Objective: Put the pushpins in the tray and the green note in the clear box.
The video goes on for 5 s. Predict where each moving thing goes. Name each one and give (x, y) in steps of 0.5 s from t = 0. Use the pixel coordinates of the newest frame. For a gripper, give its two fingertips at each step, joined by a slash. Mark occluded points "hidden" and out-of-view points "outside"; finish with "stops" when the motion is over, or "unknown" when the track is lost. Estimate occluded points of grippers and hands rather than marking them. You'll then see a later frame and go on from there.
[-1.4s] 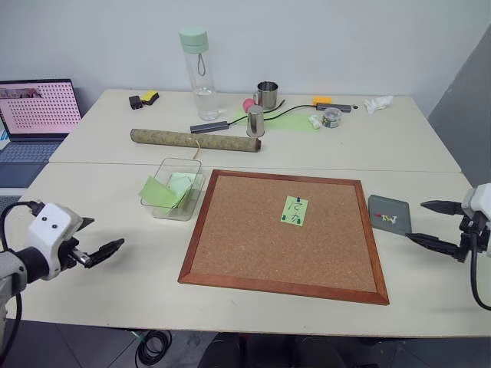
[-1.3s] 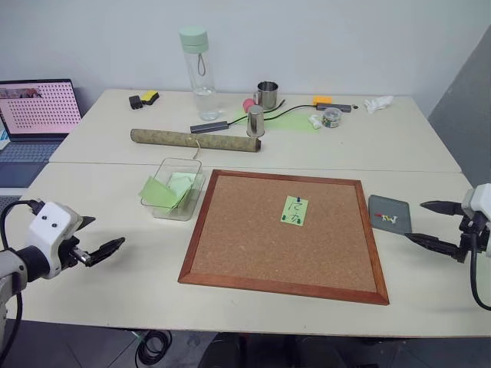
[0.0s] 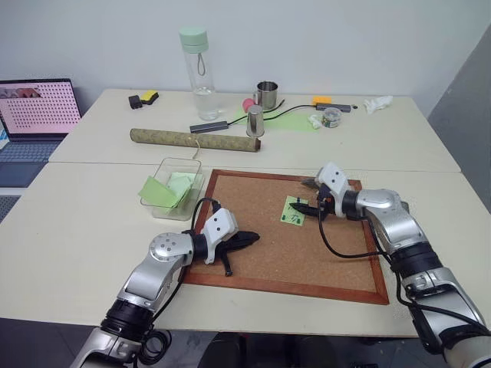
blue pushpin: (298, 199) (297, 198) (294, 197) hidden hidden hidden hidden hidden (384, 215) hidden hidden
right gripper: (289, 204)/(301, 182) (289, 200)/(296, 188) (289, 195)/(293, 190) (311, 194)/(316, 190) (347, 201)/(355, 195) (383, 207)/(394, 199) (350, 214)/(363, 201) (311, 222)/(322, 206) (288, 223)/(296, 210) (296, 209)/(301, 200) (304, 195)/(307, 189)

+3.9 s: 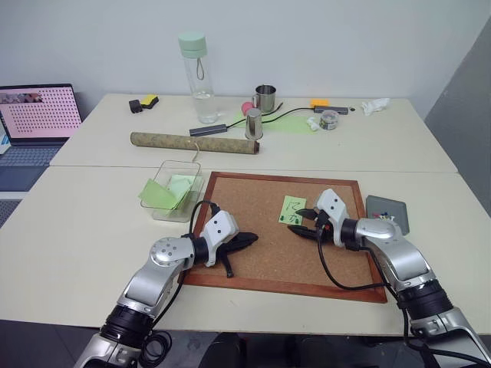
green note: (292, 210) (292, 210) (292, 210) (292, 210) (292, 210) (292, 210) (292, 210) (291, 209) (288, 205) (285, 202) (292, 194)
green pushpin: (297, 221) hidden hidden hidden hidden hidden (387, 209) (387, 209) hidden hidden hidden
left gripper: (258, 238)/(256, 235) (258, 238)/(257, 235) (258, 238)/(257, 235) (259, 238)/(258, 235) (257, 238)/(255, 235) (258, 238)/(256, 235) (257, 238)/(255, 235) (257, 238)/(255, 235) (257, 238)/(255, 235) (256, 238)/(255, 235) (256, 202)/(250, 200)
right gripper: (287, 226)/(295, 212) (295, 212)/(300, 202) (302, 198)/(306, 192) (328, 182)/(330, 179) (381, 199)/(383, 196) (376, 206)/(391, 197) (311, 219)/(321, 201) (277, 222)/(284, 203) (274, 216)/(279, 205) (272, 209)/(274, 206) (278, 211)/(279, 208)

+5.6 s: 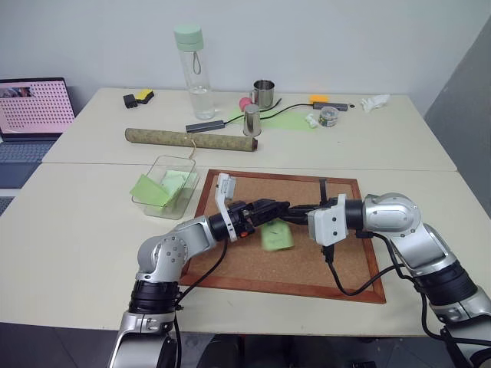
green note: (276, 233) (280, 233) (283, 233) (283, 231) (282, 229) (281, 228) (277, 226) (270, 218) (228, 191) (162, 160) (163, 167)
left gripper: (289, 205)/(285, 202) (270, 206)/(260, 199) (280, 217)/(267, 207) (286, 218)/(276, 211) (284, 217)/(281, 213) (282, 217)/(280, 215) (278, 217)/(276, 215) (271, 209)/(269, 206) (227, 182)/(225, 180) (160, 150)/(156, 148) (165, 155)/(149, 149)
right gripper: (278, 216)/(279, 212) (279, 217)/(280, 213) (278, 214)/(279, 211) (277, 212)/(278, 208) (276, 209)/(276, 205) (308, 191)/(310, 187) (384, 200)/(391, 194) (374, 202)/(388, 184) (350, 188)/(363, 155) (320, 183)/(324, 143) (319, 184)/(323, 145)

